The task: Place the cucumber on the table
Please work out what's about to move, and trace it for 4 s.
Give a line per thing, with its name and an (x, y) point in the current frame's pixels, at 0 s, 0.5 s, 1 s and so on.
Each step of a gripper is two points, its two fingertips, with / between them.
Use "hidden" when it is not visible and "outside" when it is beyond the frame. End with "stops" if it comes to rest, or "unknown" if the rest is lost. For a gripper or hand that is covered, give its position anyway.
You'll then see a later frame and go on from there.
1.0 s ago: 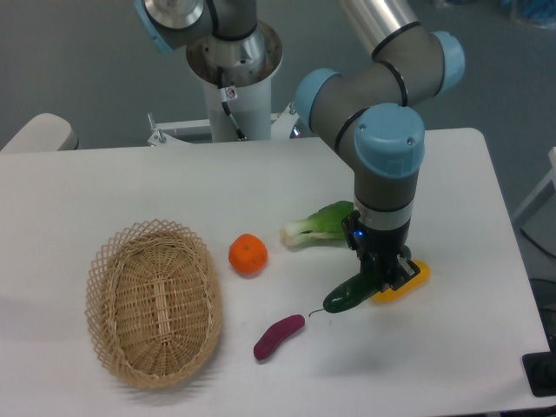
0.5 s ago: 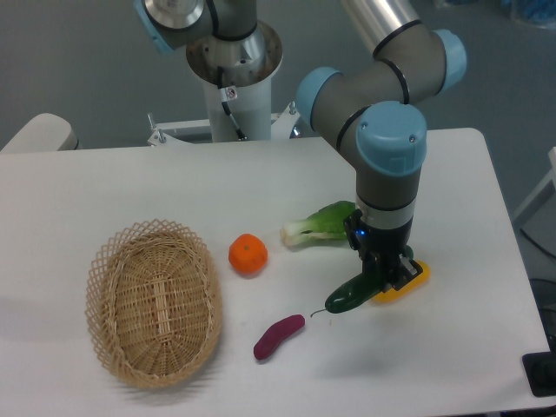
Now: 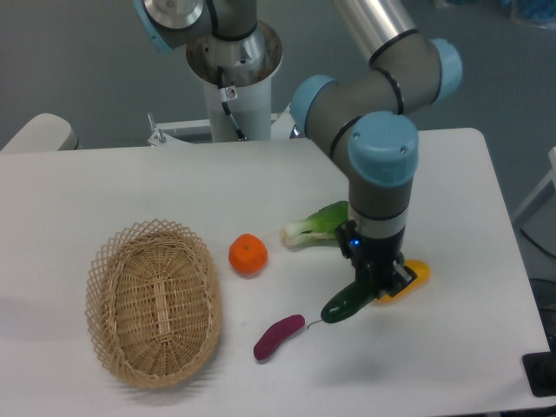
dark green cucumber: (363, 289) (341, 322) (347, 349) (348, 356) (347, 352) (346, 354) stops
gripper: (380, 290)/(366, 278) (351, 322)/(335, 313) (354, 352)/(337, 346) (360, 360)/(343, 354) (359, 352)/(343, 345) (362, 352)/(342, 343) (378, 357)/(332, 338) (400, 359)/(346, 341) (452, 325)/(399, 299)

